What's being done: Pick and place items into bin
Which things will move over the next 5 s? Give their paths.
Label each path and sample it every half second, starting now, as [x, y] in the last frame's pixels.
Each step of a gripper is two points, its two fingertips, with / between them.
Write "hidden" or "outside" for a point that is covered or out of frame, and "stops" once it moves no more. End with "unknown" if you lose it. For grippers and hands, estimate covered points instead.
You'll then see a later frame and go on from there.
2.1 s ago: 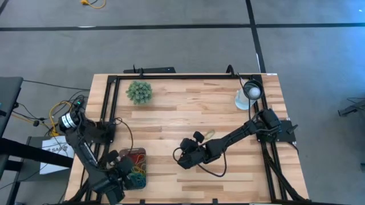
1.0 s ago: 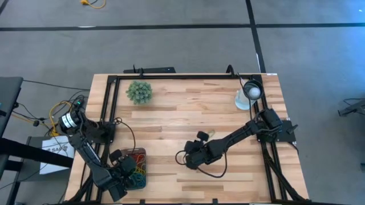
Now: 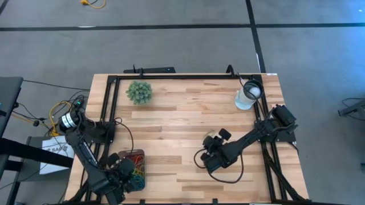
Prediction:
green rubber band: [209, 134] [209, 134] [209, 134] hidden hidden hidden [175, 158] [174, 167] [165, 167] [162, 169] [159, 169]
robot's left gripper: [130, 166]/[132, 170] [127, 166]/[129, 169] [133, 163]/[135, 166] [135, 164]/[137, 167] [137, 165]/[139, 168] [140, 162]/[142, 166] [153, 163]/[155, 167] [162, 169]/[163, 173] [164, 168]/[165, 172] stops
robot's right gripper: [208, 141]/[210, 139] [210, 140]/[212, 138] [209, 141]/[211, 138] [205, 139]/[207, 136] [204, 137]/[205, 136] [185, 145]/[185, 145] [174, 159]/[174, 159] [175, 169]/[175, 169] [163, 171]/[163, 170] stops

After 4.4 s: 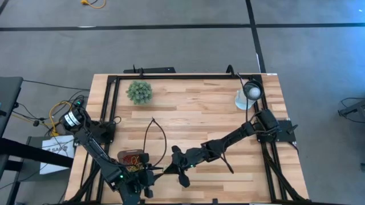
green rubber band: [163, 169] [160, 169] [157, 170] [148, 166] [138, 168] [141, 170] hidden hidden hidden [143, 168] [143, 168]
robot's left gripper: [164, 168]/[165, 173] [165, 168]/[165, 171] [164, 168]/[164, 168] [150, 162]/[150, 162] [134, 161]/[134, 161] [144, 165]/[144, 166] [139, 167]/[139, 168] [139, 166]/[139, 166] [138, 165]/[139, 169] [133, 158]/[134, 162] [122, 142]/[122, 146]
robot's right gripper: [164, 173]/[164, 173] [163, 173]/[163, 173] [164, 174]/[164, 171] [169, 168]/[169, 165] [169, 168]/[169, 165] [169, 168]/[169, 165] [169, 168]/[169, 165] [169, 168]/[169, 165] [169, 167]/[169, 164] [180, 157]/[180, 154] [223, 139]/[224, 135]

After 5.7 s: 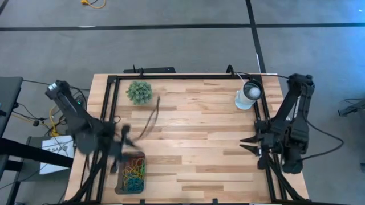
robot's left gripper: [145, 153]/[143, 158] [136, 132]/[134, 137] [118, 121]/[117, 125] [123, 115]/[123, 119] [123, 121]/[122, 126] [124, 120]/[123, 124] [131, 123]/[130, 128] [136, 128]/[136, 132] [141, 131]/[140, 135] stops
robot's right gripper: [239, 145]/[240, 141] [242, 136]/[242, 132] [240, 120]/[241, 116] [252, 114]/[252, 110] [246, 124]/[245, 120] [233, 124]/[232, 120] [230, 122]/[229, 119] [227, 112]/[228, 110] stops

